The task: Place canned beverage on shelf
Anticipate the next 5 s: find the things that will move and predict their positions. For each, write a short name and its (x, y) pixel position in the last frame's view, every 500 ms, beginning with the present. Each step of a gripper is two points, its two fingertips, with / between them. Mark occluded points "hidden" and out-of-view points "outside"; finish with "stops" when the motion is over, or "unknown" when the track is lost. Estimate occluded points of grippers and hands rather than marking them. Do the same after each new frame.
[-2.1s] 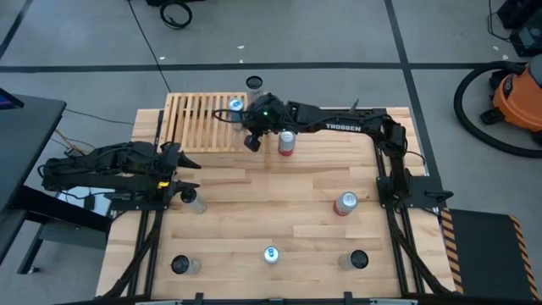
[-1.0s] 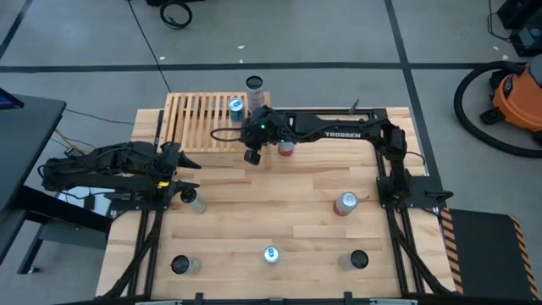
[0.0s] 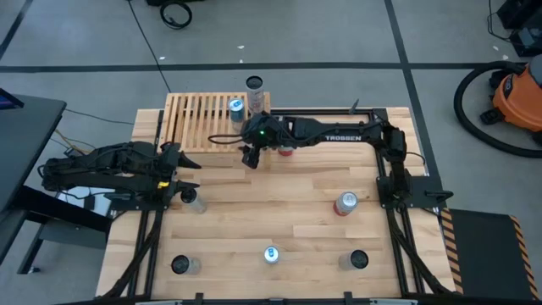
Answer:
robot's right gripper: (238, 149)/(243, 136) (235, 157)/(238, 143) (230, 156)/(237, 140) (229, 139)/(242, 124) (232, 134)/(248, 122) (231, 125)/(248, 115) (231, 118)/(248, 109) (230, 118)/(245, 109) (232, 117)/(243, 110) stops

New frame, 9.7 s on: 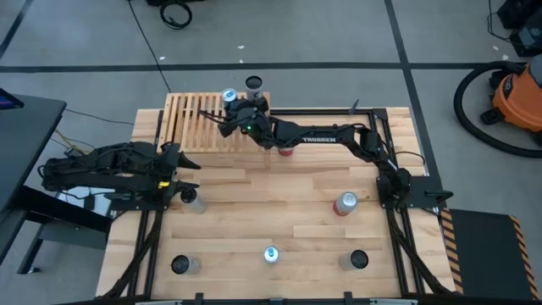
robot's left gripper: (201, 169)/(200, 186) (201, 169)/(200, 186) (201, 169)/(200, 186) (201, 169)/(200, 186) (202, 168)/(200, 186) (201, 169)/(201, 185) (202, 167)/(202, 184) (203, 159)/(205, 175) (207, 154)/(210, 170) (213, 156)/(216, 173) (215, 155)/(217, 172)
robot's right gripper: (226, 108)/(239, 101) (224, 110)/(238, 101) (226, 112)/(240, 102) (226, 106)/(241, 93) (251, 108)/(264, 89) (257, 125)/(266, 99) (267, 131)/(275, 105) (276, 130)/(282, 107) (283, 129)/(289, 107) (283, 131)/(288, 110) (283, 137)/(289, 118)

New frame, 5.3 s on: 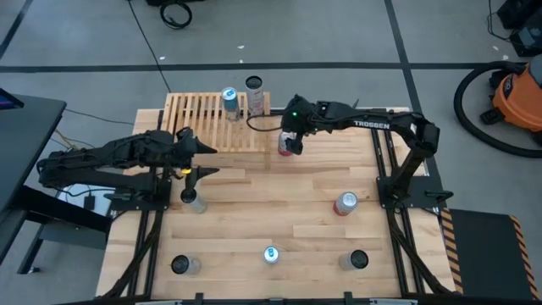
silver can with red band: (286, 142) (286, 142) (286, 142) (286, 142) (286, 142) (289, 146) (291, 146) (290, 148) (275, 167) (265, 186) (259, 197)
robot's left gripper: (217, 152)/(220, 170) (220, 153)/(222, 170) (220, 154)/(223, 171) (221, 153)/(224, 170) (221, 153)/(224, 170) (219, 155)/(221, 172) (221, 155)/(223, 173) (221, 158)/(222, 176) (233, 158)/(233, 176) (249, 175)/(246, 191) (255, 189)/(249, 205)
robot's right gripper: (284, 142)/(290, 124) (283, 145)/(289, 127) (281, 145)/(288, 129) (280, 146)/(287, 130) (281, 144)/(287, 131) (283, 146)/(289, 133) (287, 145)/(293, 130) (287, 149)/(292, 134) (275, 168)/(276, 151) (263, 193)/(260, 175) (261, 198)/(257, 179)

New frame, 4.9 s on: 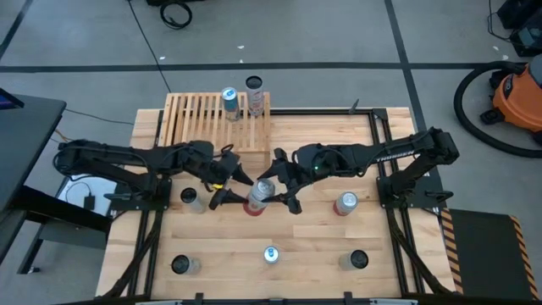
silver can with red band: (259, 197) (260, 198) (261, 201) (262, 195) (268, 191) (268, 191) (268, 190) (267, 190) (265, 188) (264, 189) (263, 192)
robot's left gripper: (254, 187)/(249, 203) (259, 193)/(252, 208) (260, 194)/(253, 210) (256, 190)/(250, 205) (257, 186)/(252, 201) (258, 179)/(255, 195) (258, 176)/(256, 191) stops

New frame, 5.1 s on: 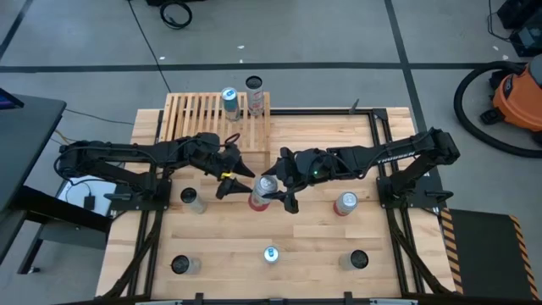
robot's left gripper: (255, 177)/(252, 191) (258, 185)/(251, 202) (262, 190)/(255, 206) (263, 191)/(255, 207) (263, 191)/(255, 206) (263, 189)/(257, 205) (263, 190)/(256, 206) (263, 191)/(256, 206) (262, 193)/(255, 207) (260, 184)/(256, 198) (247, 165)/(245, 177)
robot's right gripper: (262, 195)/(262, 177) (260, 196)/(259, 177) (259, 196)/(257, 177) (258, 195)/(257, 176) (258, 195)/(257, 176) (258, 194)/(257, 175) (258, 194)/(256, 175) (258, 194)/(256, 175) (256, 193)/(255, 171) (256, 190)/(255, 170) (261, 187)/(260, 165)

